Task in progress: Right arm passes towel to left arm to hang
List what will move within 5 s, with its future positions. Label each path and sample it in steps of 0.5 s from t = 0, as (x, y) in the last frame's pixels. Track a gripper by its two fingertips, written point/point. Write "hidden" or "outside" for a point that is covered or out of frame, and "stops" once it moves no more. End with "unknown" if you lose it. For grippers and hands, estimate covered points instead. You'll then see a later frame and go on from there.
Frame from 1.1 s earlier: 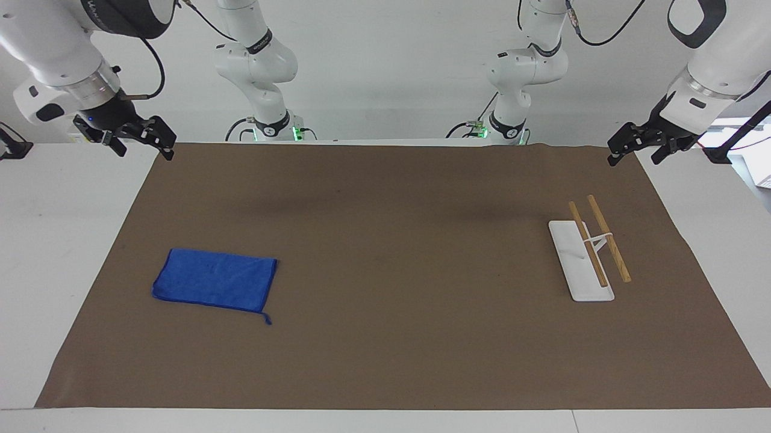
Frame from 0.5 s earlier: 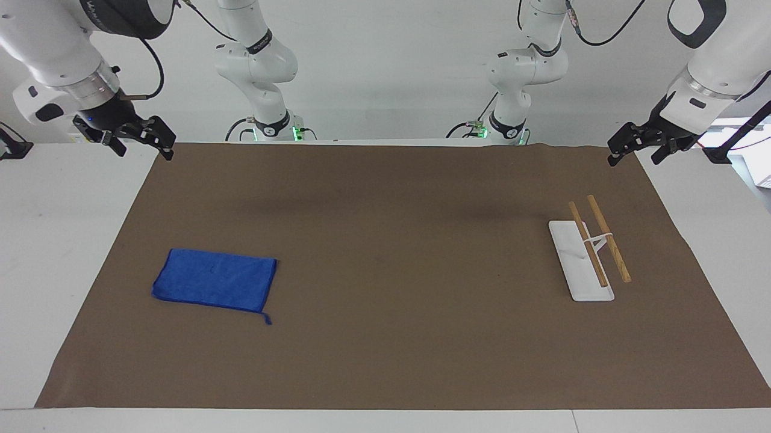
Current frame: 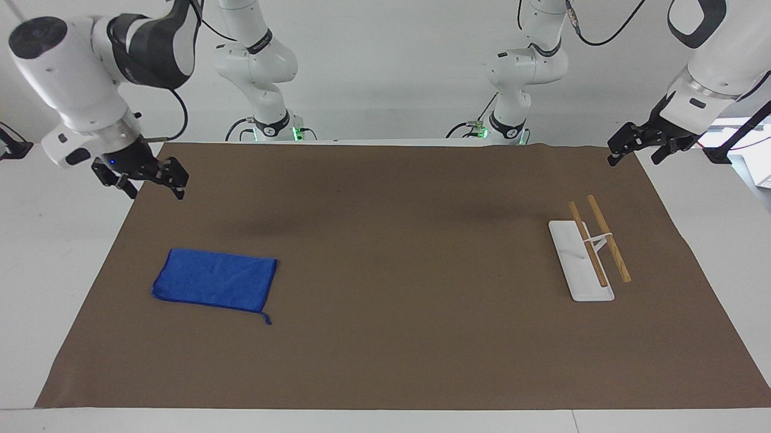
blue towel: (216, 280) (216, 280) (216, 280) (216, 280) (217, 280) (235, 281) (310, 266) (379, 245) (433, 229) (452, 223) (454, 222)
robot's left gripper: (616, 161)/(657, 159) (616, 161)/(657, 159) (616, 161)/(657, 159) (616, 161)/(657, 159) (616, 161)/(657, 159) (614, 162)/(654, 160) (594, 172)/(629, 162) (535, 188)/(556, 167) (492, 210)/(510, 188) (480, 239)/(493, 215) (481, 235)/(486, 226)
robot's right gripper: (138, 198)/(181, 199) (183, 260)/(220, 260) (204, 270)/(235, 269) (206, 263)/(236, 263) (213, 263)/(232, 263) (230, 262)/(232, 262) (299, 245)/(301, 245) (393, 221)/(394, 221) (443, 207)/(444, 207) (460, 200)/(460, 201) (459, 201)/(459, 202)

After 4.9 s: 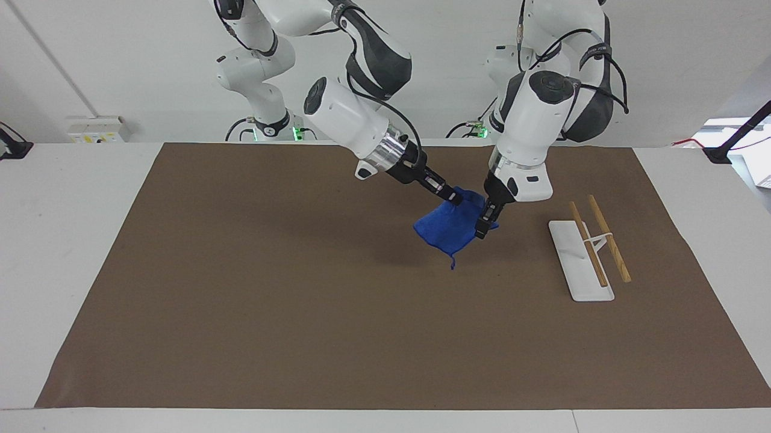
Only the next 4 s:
blue towel: (453, 221) (459, 223) (494, 237) (567, 246) (607, 249) (605, 249) (600, 247) (593, 251) (593, 251)
robot's left gripper: (481, 236)/(488, 224) (491, 230)/(491, 230) (533, 220)/(534, 220) (606, 230)/(607, 229) (668, 232)/(668, 231) (661, 229)/(661, 228) (659, 222)/(664, 215) (632, 197)/(653, 174) (603, 165)/(638, 155)
robot's right gripper: (459, 201)/(459, 202) (459, 201)/(459, 202) (448, 202)/(459, 209) (313, 257)/(345, 260) (173, 217)/(217, 223) (132, 155)/(177, 165) (131, 151)/(177, 159) (121, 150)/(166, 158) (127, 147)/(172, 155)

